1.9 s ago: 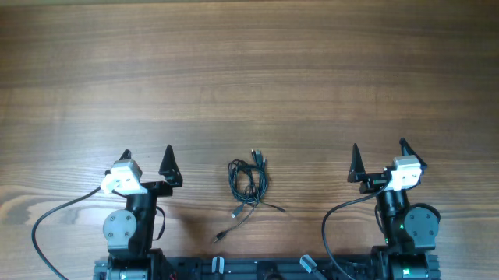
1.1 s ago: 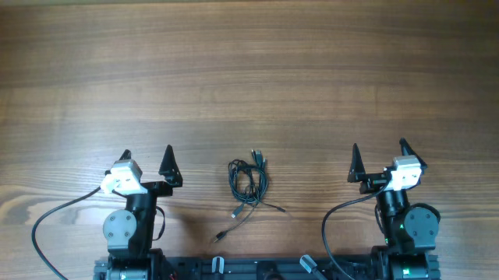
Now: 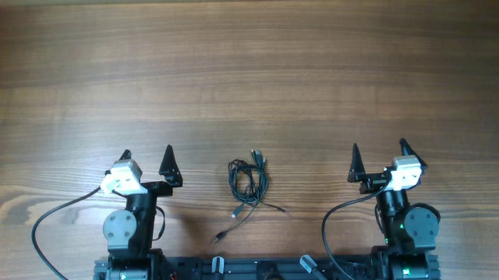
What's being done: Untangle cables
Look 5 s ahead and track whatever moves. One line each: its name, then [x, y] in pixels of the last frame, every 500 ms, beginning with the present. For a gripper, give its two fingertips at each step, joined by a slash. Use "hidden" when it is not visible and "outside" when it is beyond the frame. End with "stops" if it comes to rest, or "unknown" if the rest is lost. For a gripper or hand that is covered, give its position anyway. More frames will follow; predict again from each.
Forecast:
robot's left gripper: [130, 151]/[168, 146] [130, 151]/[168, 146] [130, 151]/[168, 146] [116, 147]/[159, 141] [168, 123]/[208, 126] [200, 140]/[236, 149] [209, 155]/[243, 167] [218, 164]/[250, 178] [213, 165]/[245, 177] [218, 167]/[237, 174] [231, 171]/[231, 171]

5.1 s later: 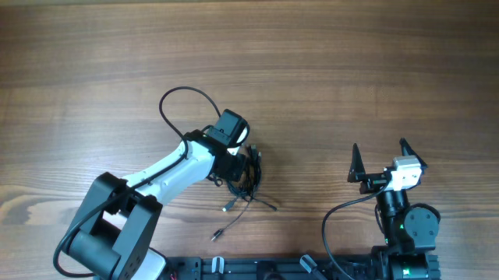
black cable bundle: [244, 180] [253, 127] [242, 124] [251, 127] [272, 132] [301, 125] [297, 108] [296, 114] [316, 122] [335, 129] [342, 130]
robot's left gripper: [231, 169]/[232, 169] [238, 114]/[238, 114] [227, 113]/[228, 113] [236, 116]/[237, 116] [257, 121]/[257, 121] [296, 113]/[296, 113] [280, 101]/[280, 101] [279, 102]/[280, 103] [300, 109]/[300, 109] [323, 123]/[323, 123] [329, 136]/[329, 136]
robot's right gripper: [356, 144]/[399, 140] [356, 144]/[399, 140] [356, 144]/[399, 140] [355, 144]/[395, 141] [342, 147]/[375, 139] [313, 144]/[320, 120] [313, 139]/[318, 123] [322, 128]/[335, 119] [319, 146]/[327, 123] [319, 138]/[331, 122] [326, 123]/[345, 125]

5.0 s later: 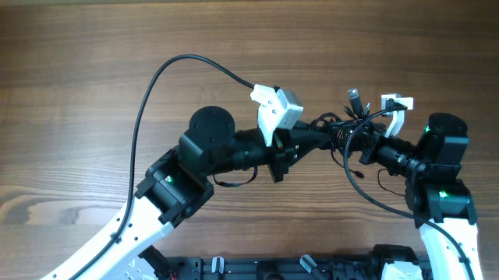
black cable bundle: [342, 130] [342, 131] [338, 128] [322, 121] [314, 124] [311, 119] [311, 118] [316, 123] [321, 127] [319, 127] [313, 125]
robot's left gripper: [329, 136]/[329, 136] [329, 141]/[329, 141] [328, 142]/[328, 142] [302, 127]/[303, 127] [295, 127]/[295, 127] [292, 117]/[292, 117] [294, 115]/[294, 115] [296, 118]/[296, 119] [309, 130]/[309, 130] [300, 110]/[301, 110] [293, 98]/[293, 98]
robot's right gripper: [326, 123]/[345, 125] [334, 120]/[355, 130] [338, 119]/[360, 132] [345, 119]/[368, 136] [350, 119]/[375, 137] [340, 120]/[367, 128] [330, 133]/[355, 121] [328, 141]/[341, 126] [332, 136]/[335, 133] [332, 137]/[332, 136] [326, 148]/[327, 147]

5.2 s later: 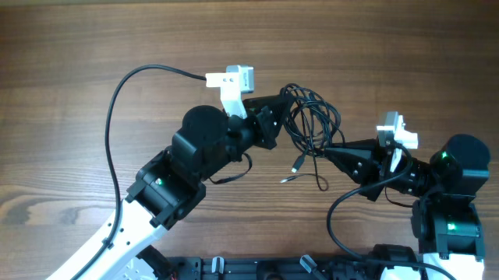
black cable bundle: [310, 124] [303, 117] [297, 111] [308, 117] [319, 121] [322, 121] [321, 121] [321, 118] [321, 115] [322, 118] [322, 120]
robot's left gripper: [288, 95]/[288, 95] [278, 86]/[278, 86] [280, 88]/[280, 88] [292, 96]/[292, 96] [312, 102]/[313, 102] [306, 94]/[306, 94] [301, 89]/[301, 89] [298, 88]/[327, 103] [258, 95]/[295, 104] [272, 109]/[304, 116] [299, 118]/[315, 123]
robot's right gripper: [326, 149]/[326, 149] [321, 154]/[339, 126] [322, 159]/[335, 126] [321, 157]/[331, 127] [323, 143]/[327, 132] [325, 139]/[325, 138] [323, 144]/[323, 143] [324, 142]/[324, 141] [326, 134]/[326, 134] stops

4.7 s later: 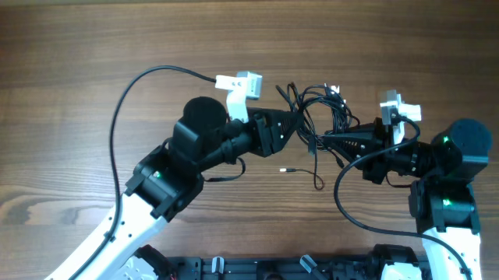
black cable bundle: [321, 119] [323, 121] [325, 117] [325, 112] [311, 95] [304, 87] [310, 93] [317, 100] [321, 104] [319, 106] [313, 107]
robot's left gripper: [287, 114]/[301, 116] [308, 122]/[317, 125] [312, 114]/[313, 114] [317, 97]/[317, 97] [304, 82]/[304, 82] [285, 74]/[285, 74] [301, 87]/[302, 88] [315, 101]/[316, 101] [326, 110]/[326, 110] [307, 90]/[307, 90] [299, 86]/[299, 86]
robot's right gripper: [325, 137]/[325, 136] [325, 139]/[325, 138] [325, 139]/[325, 138] [325, 141]/[325, 141] [324, 152]/[326, 131] [326, 138]/[331, 119] [329, 144]/[332, 117] [328, 125]/[332, 104] [328, 118]/[331, 106] [327, 121]/[327, 120] [319, 134]/[319, 133]

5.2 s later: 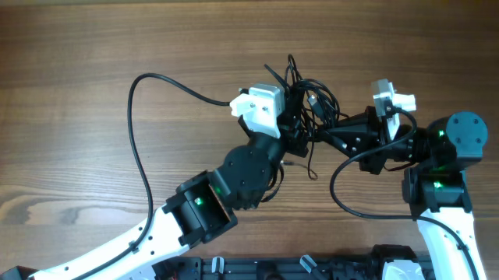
black cable bundle: [310, 107] [313, 109] [315, 111] [312, 114] [290, 118] [288, 107] [305, 107] [296, 101] [296, 103] [313, 121] [336, 145]
robot's left gripper: [298, 85]/[298, 85] [299, 86]/[300, 86] [311, 101]/[311, 101] [313, 106]/[313, 106] [272, 101]/[273, 101] [278, 90]/[278, 90] [304, 102]/[305, 102] [287, 95]/[287, 95] [279, 93]/[280, 93] [330, 133]/[331, 133] [341, 139]/[341, 139]
robot's right gripper: [319, 133]/[319, 132] [319, 135]/[319, 134] [319, 144]/[318, 143] [319, 145]/[318, 143] [320, 158]/[316, 121] [320, 133]/[321, 109] [322, 109]/[334, 110] [328, 103]/[346, 110] [345, 114]/[374, 121] [344, 145]/[385, 116] [350, 152]/[351, 151]

